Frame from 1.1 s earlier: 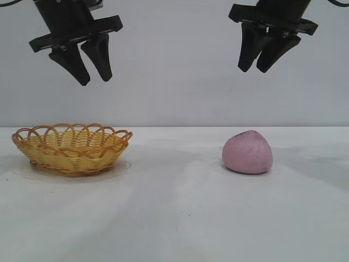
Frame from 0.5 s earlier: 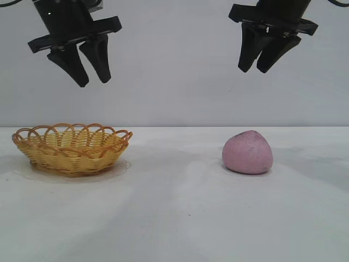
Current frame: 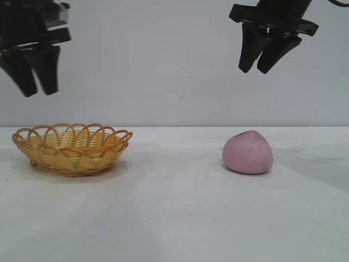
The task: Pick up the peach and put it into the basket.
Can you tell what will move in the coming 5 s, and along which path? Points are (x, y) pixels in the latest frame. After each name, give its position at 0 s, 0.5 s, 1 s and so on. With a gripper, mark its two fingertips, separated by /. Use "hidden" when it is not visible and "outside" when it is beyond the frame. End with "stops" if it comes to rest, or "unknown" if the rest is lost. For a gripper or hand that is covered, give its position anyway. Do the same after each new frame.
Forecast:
yellow wicker basket: (72, 150) (72, 150) (101, 141) (141, 134) (148, 156) (146, 164) stops
left gripper: (31, 96)/(52, 93) (22, 137)/(42, 136) (52, 144)/(61, 139) (81, 150)/(89, 137) (81, 174)/(99, 155) (72, 186)/(104, 158) outside outside outside outside outside
right gripper: (244, 71)/(263, 73) (243, 71)/(262, 73) (243, 72)/(262, 73) (243, 73)/(262, 74) (242, 73)/(261, 74) (241, 76)/(260, 77) (240, 82)/(259, 84) (239, 89)/(259, 92) (239, 96)/(259, 99) (240, 100)/(261, 104) (243, 113)/(262, 116)

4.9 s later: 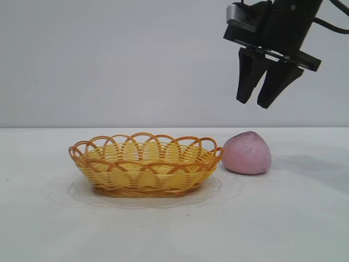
pink peach: (248, 153) (245, 156) (170, 77) (151, 143) (149, 156) stops
right gripper: (242, 103)/(263, 108) (246, 146)/(259, 144) (172, 62)/(187, 57) (146, 125)/(167, 127) (223, 100)/(250, 101) (306, 83)/(325, 83) (340, 80)/(348, 80) outside outside outside outside

